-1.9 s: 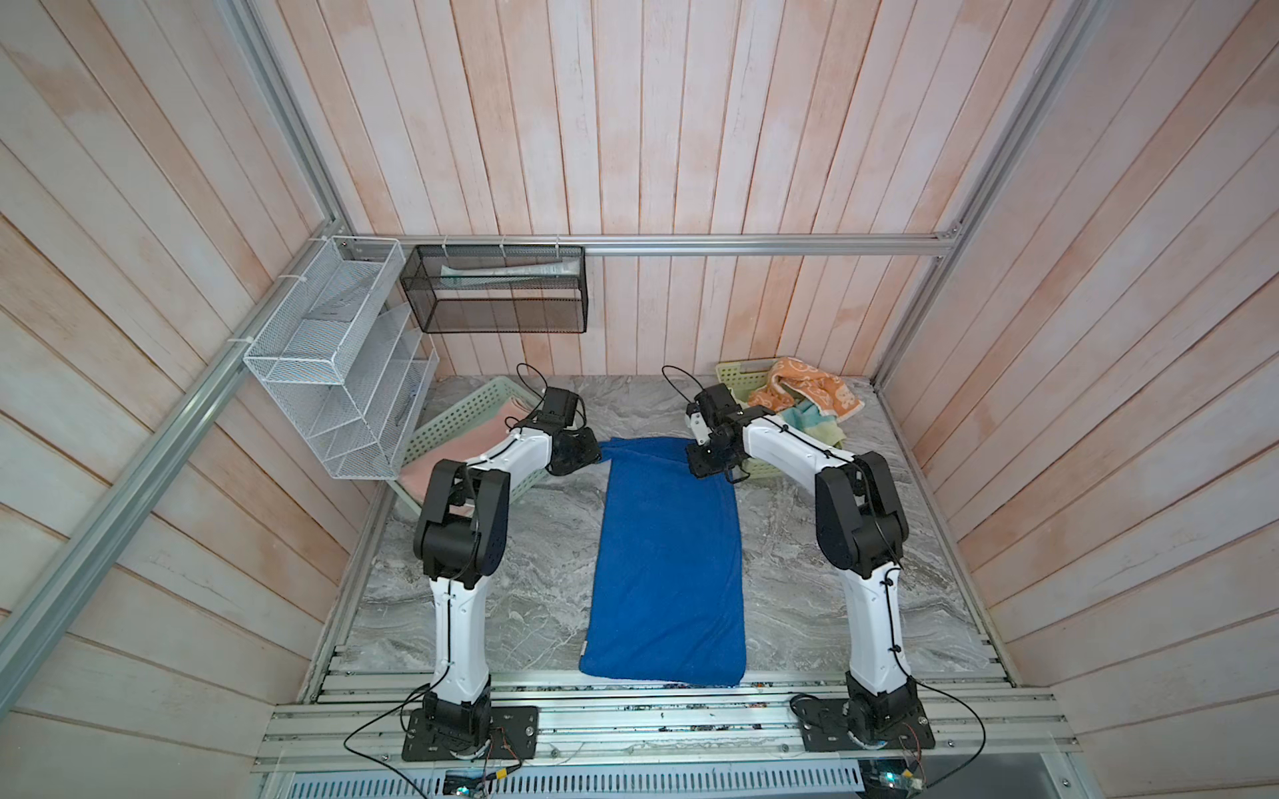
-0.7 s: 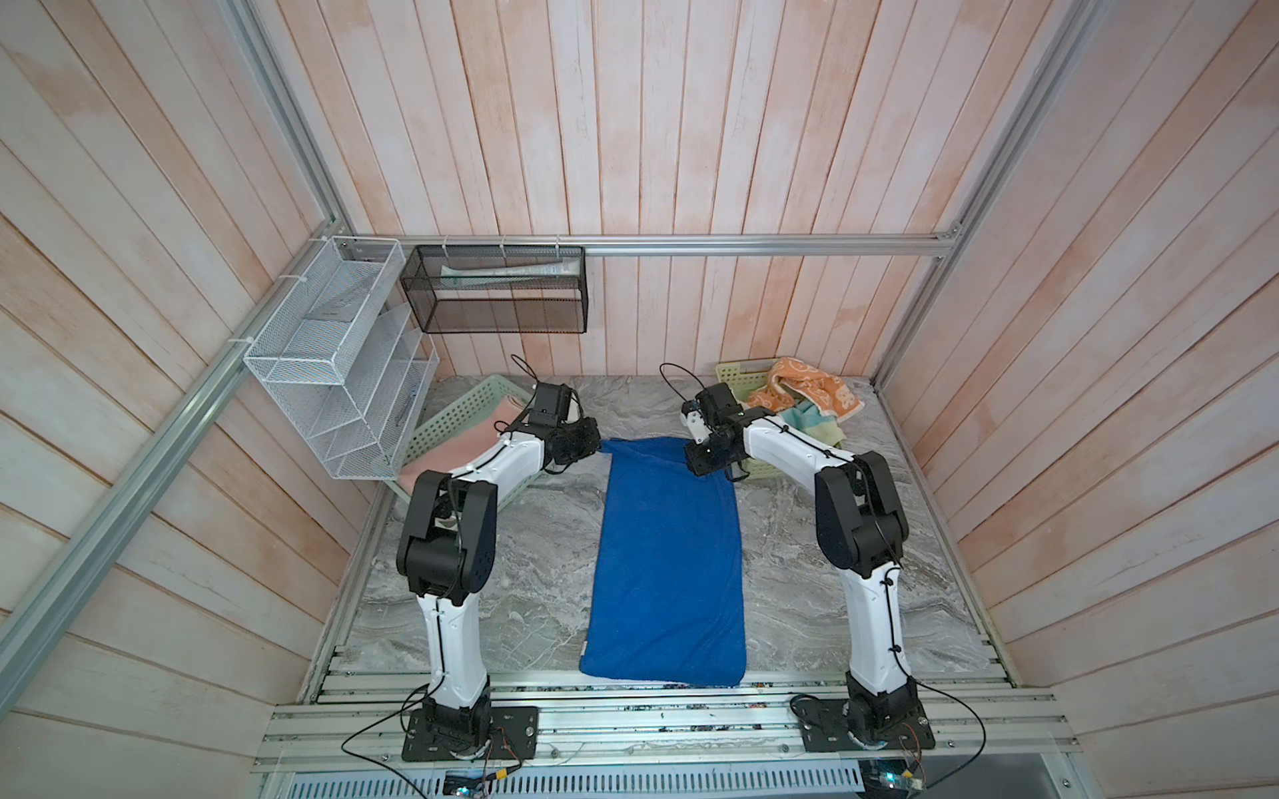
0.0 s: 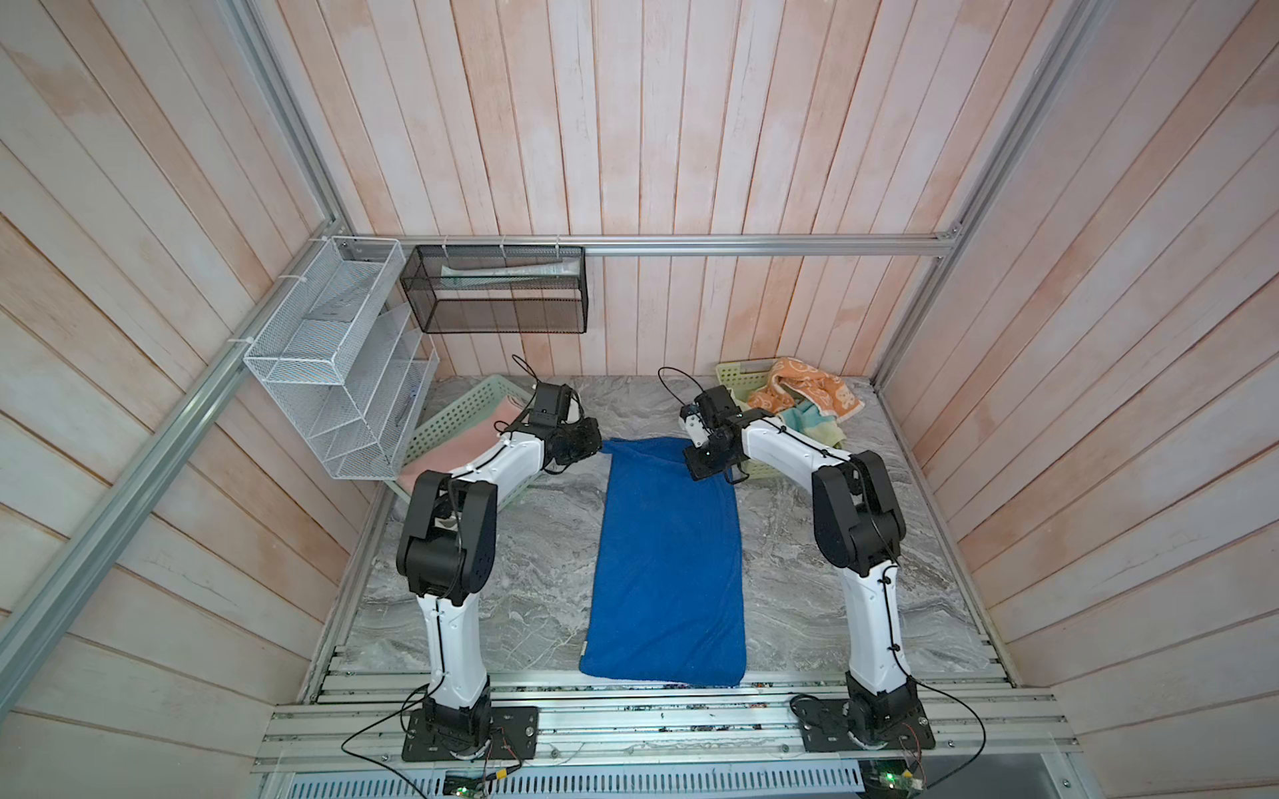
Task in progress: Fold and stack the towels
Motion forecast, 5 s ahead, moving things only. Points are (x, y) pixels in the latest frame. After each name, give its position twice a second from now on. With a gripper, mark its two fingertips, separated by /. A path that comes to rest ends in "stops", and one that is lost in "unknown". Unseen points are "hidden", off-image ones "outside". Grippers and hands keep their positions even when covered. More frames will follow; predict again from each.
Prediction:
blue towel: (665, 569) (665, 571) (665, 575) (665, 575) (665, 575) (658, 568) (650, 559) (647, 553) stops
robot's left gripper: (601, 442)/(601, 442) (605, 443)/(605, 443) (586, 527)/(600, 523) (595, 526)/(609, 521) (601, 535)/(615, 528) (607, 529)/(607, 529) (574, 518)/(574, 517) (567, 509)/(579, 502) (568, 516)/(581, 508) (577, 512)/(577, 511) (579, 453)/(580, 453)
robot's right gripper: (691, 469)/(692, 469) (703, 448)/(703, 448) (723, 547)/(738, 539) (725, 541)/(743, 539) (729, 542)/(747, 540) (728, 535)/(728, 535) (700, 508)/(700, 508) (692, 497)/(693, 497) (692, 499)/(693, 498) (694, 500)/(694, 500) (702, 427)/(702, 427)

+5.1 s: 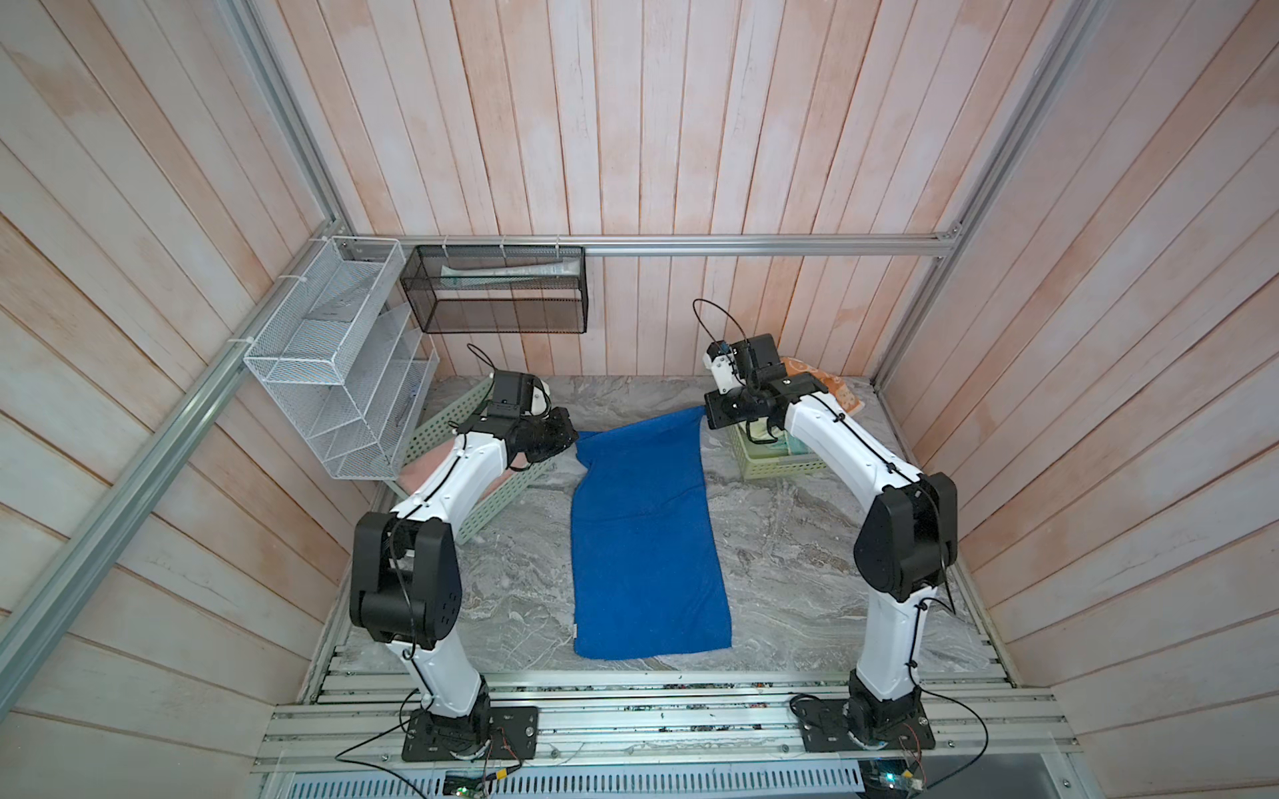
blue towel: (646, 543) (646, 555) (646, 539) (646, 511) (646, 543) (647, 556) (646, 539) (646, 504) (649, 515) (652, 528) (653, 532)
robot's left gripper: (577, 437)/(577, 436) (571, 463)/(571, 463) (568, 419)/(568, 419) (563, 373)/(564, 373) (562, 432)/(563, 432) (571, 572)/(571, 572) (576, 546)/(577, 546) (573, 479)/(573, 478) (577, 551)/(577, 551) (574, 539)/(575, 539) (580, 587)/(581, 587)
robot's right gripper: (705, 411)/(705, 411) (718, 448)/(718, 448) (718, 425)/(718, 425) (711, 353)/(712, 353) (718, 425)/(718, 425) (722, 551)/(722, 551) (707, 518)/(708, 518) (718, 472)/(719, 472) (731, 543)/(731, 543) (731, 529)/(731, 529) (736, 575)/(736, 575)

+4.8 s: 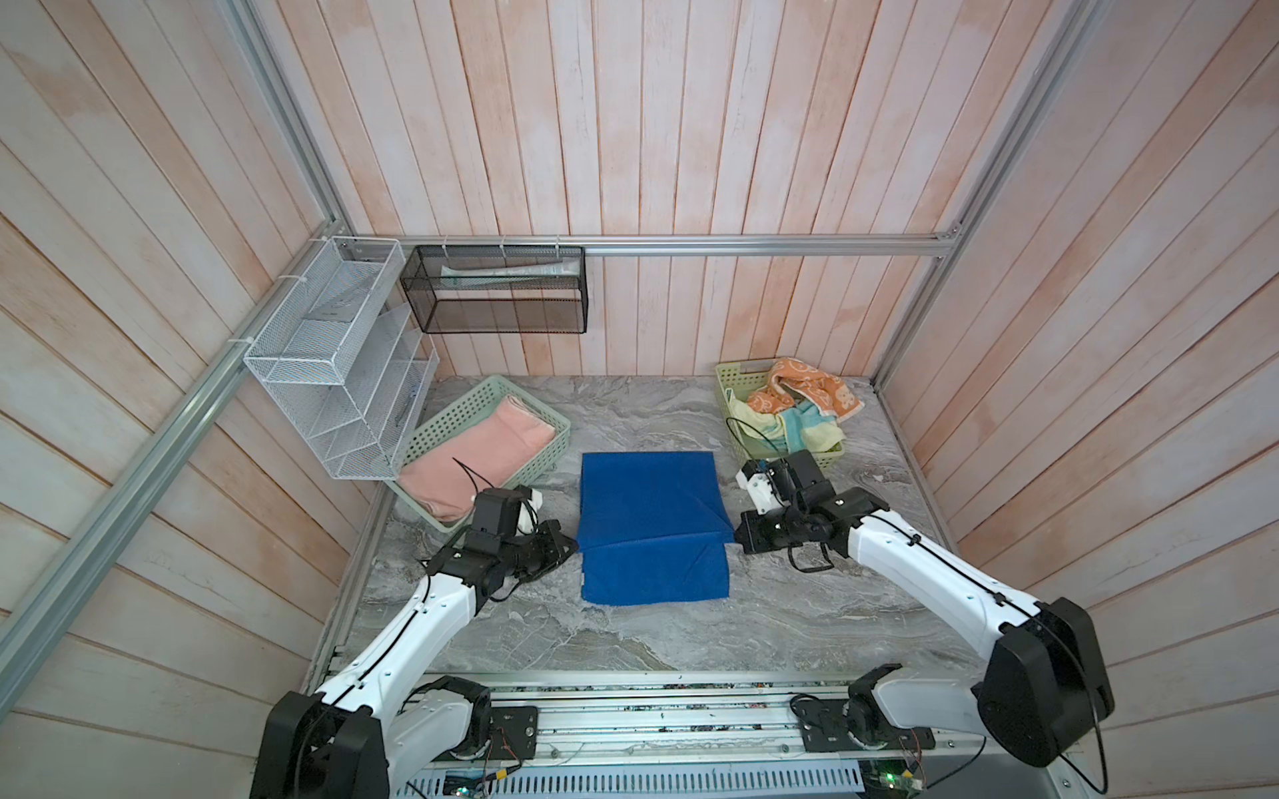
robot's left gripper: (577, 545)/(577, 545) (582, 591)/(582, 590) (569, 595)/(579, 588) (603, 575)/(612, 571) (604, 615)/(615, 612) (598, 566)/(613, 562) (592, 464)/(612, 460) (581, 472)/(602, 467) (595, 465)/(596, 465) (598, 443)/(599, 443) (599, 451)/(599, 451)
robot's right gripper: (735, 536)/(736, 536) (734, 577)/(734, 577) (726, 588)/(738, 586) (700, 564)/(711, 562) (721, 609)/(731, 609) (721, 502)/(731, 502) (706, 460)/(718, 458) (706, 472)/(722, 469) (705, 472)/(708, 471) (715, 450)/(716, 450) (724, 454)/(725, 454)

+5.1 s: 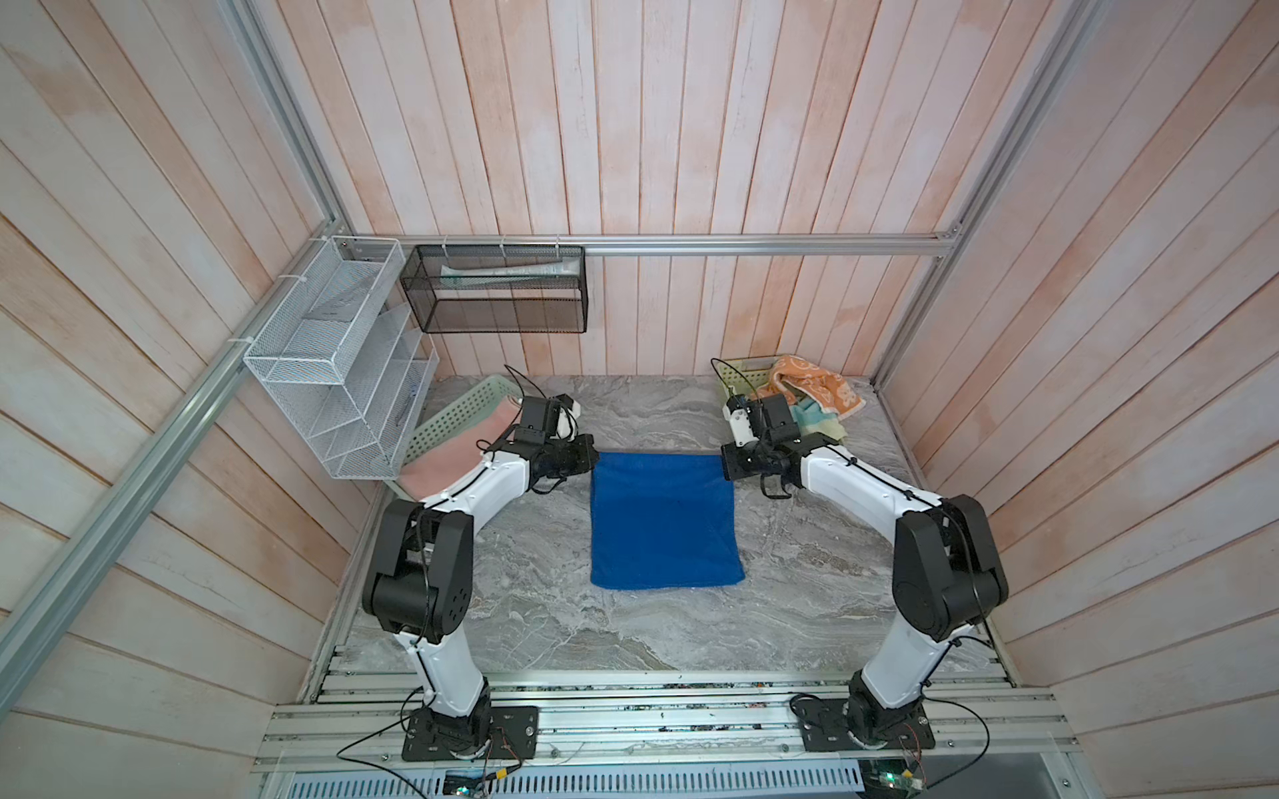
blue towel: (664, 521) (664, 537) (665, 543) (665, 543) (665, 547) (665, 547) (665, 547) (665, 547) (665, 547) (665, 549) (634, 500)
robot's left gripper: (598, 456)/(598, 456) (593, 494)/(594, 494) (594, 545)/(596, 544) (596, 534)/(596, 534) (582, 563)/(591, 559) (578, 576)/(593, 569) (593, 568)/(593, 567) (576, 587)/(592, 578) (581, 561)/(597, 551) (606, 554)/(620, 544) (616, 503)/(617, 503)
robot's right gripper: (725, 458)/(726, 458) (733, 499)/(733, 499) (727, 541)/(735, 541) (730, 542)/(730, 542) (735, 574)/(742, 574) (736, 573)/(748, 575) (733, 579)/(734, 579) (739, 576)/(750, 577) (691, 550)/(702, 548) (692, 567)/(703, 565) (690, 551)/(701, 548)

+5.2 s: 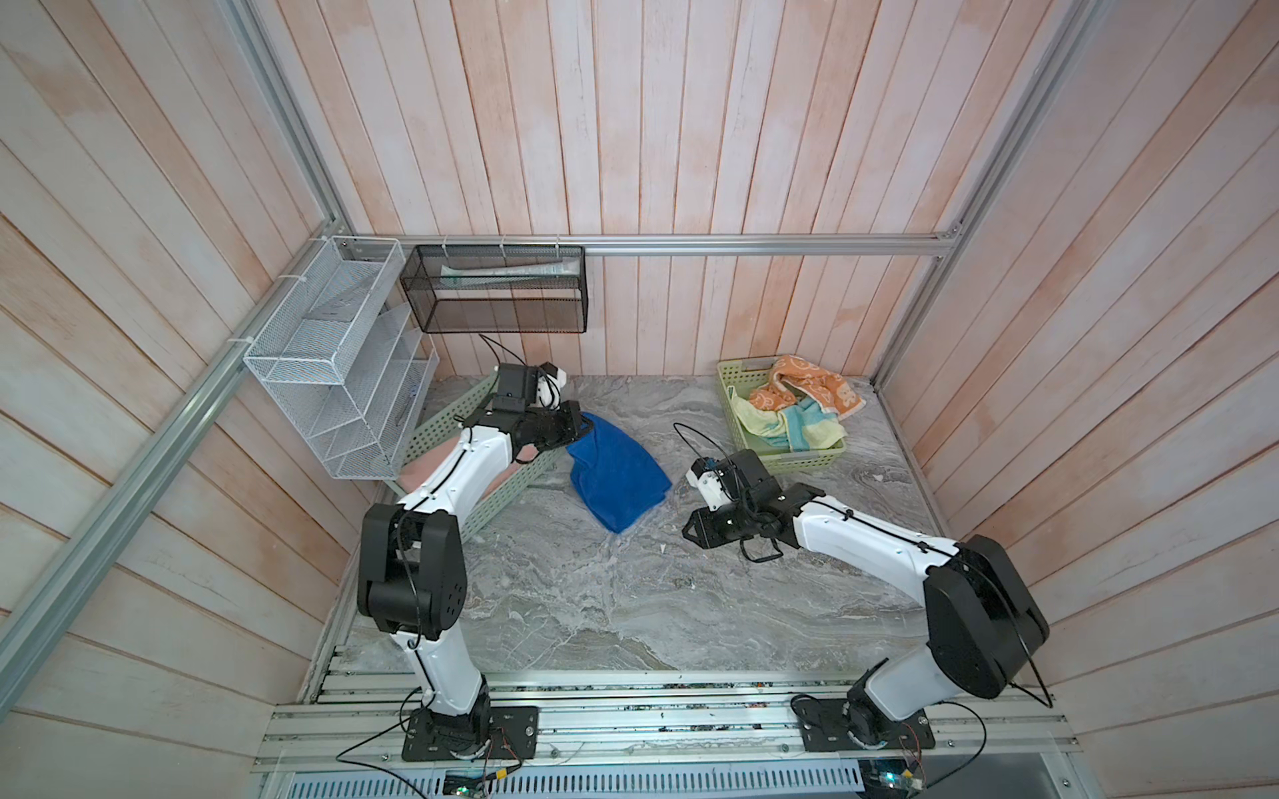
blue towel: (616, 471) (580, 449) (612, 470) (625, 467) (610, 451) (581, 473) (571, 476) (562, 482) (556, 490) stops
pale green basket: (480, 457) (486, 465) (514, 483) (531, 495) stops
pink towel: (476, 459) (484, 471) (513, 484) (532, 492) stops
robot's left gripper: (591, 427)/(592, 427) (559, 451)/(559, 451) (595, 490)/(595, 490) (619, 402)/(620, 402) (579, 413)/(580, 413) (530, 474)/(531, 474) (511, 464)/(511, 464) (498, 481)/(499, 480) (486, 489)/(490, 487) (463, 470)/(479, 461) (588, 486)/(604, 482)
robot's right gripper: (683, 534)/(694, 531) (683, 546)/(694, 543) (683, 552)/(693, 549) (683, 547)/(693, 545) (660, 511)/(670, 508) (643, 501)/(654, 499) (636, 502)/(646, 500) (628, 502)/(638, 500) (629, 504)/(639, 502) (633, 497)/(644, 495) (635, 486)/(645, 483)

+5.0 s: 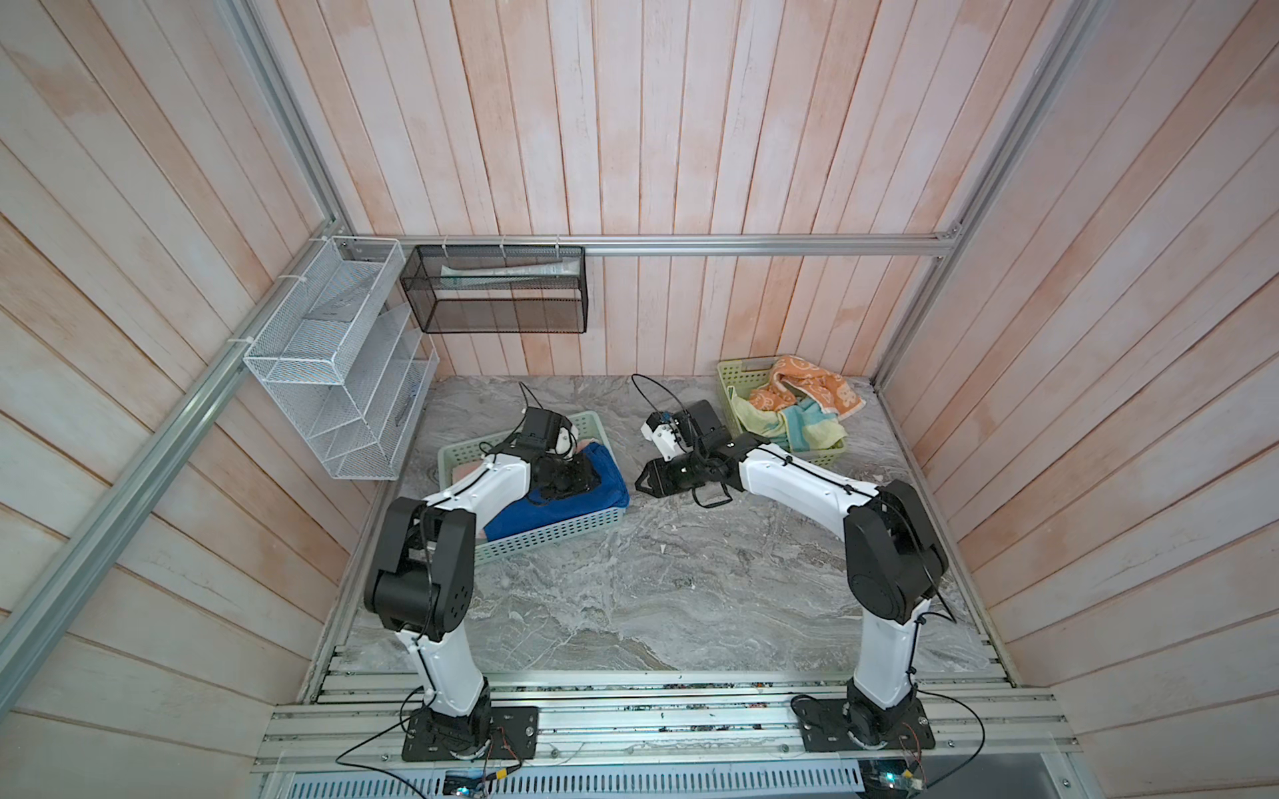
blue towel: (554, 493) (547, 493) (546, 491) (546, 491) (543, 489) (527, 479) (512, 478) stops
pale green basket: (532, 487) (531, 487) (528, 485) (528, 485) (528, 485) (525, 485) (505, 483) (494, 478) stops
pink towel: (530, 491) (529, 491) (526, 487) (526, 487) (524, 485) (517, 475) (499, 474) (486, 477) stops
teal and yellow towel: (789, 423) (789, 423) (789, 423) (786, 421) (775, 401) (745, 376) (726, 492) (709, 533) (701, 539) stops
robot's left gripper: (584, 485)/(599, 480) (586, 492)/(602, 492) (554, 443)/(575, 442) (599, 442)/(621, 442) (639, 464)/(659, 465) (663, 496)/(683, 498) (612, 493)/(631, 494) (635, 484)/(656, 488) (680, 585)/(701, 597) (677, 582)/(700, 595) (682, 590)/(683, 590)
robot's right gripper: (635, 486)/(646, 484) (660, 457)/(672, 455) (774, 415)/(793, 417) (776, 420)/(779, 420) (783, 355)/(783, 355) (781, 299)/(781, 299) (720, 465)/(732, 463) (762, 512)/(779, 515) (764, 535)/(786, 537) (764, 524)/(788, 525) (769, 530)/(770, 530)

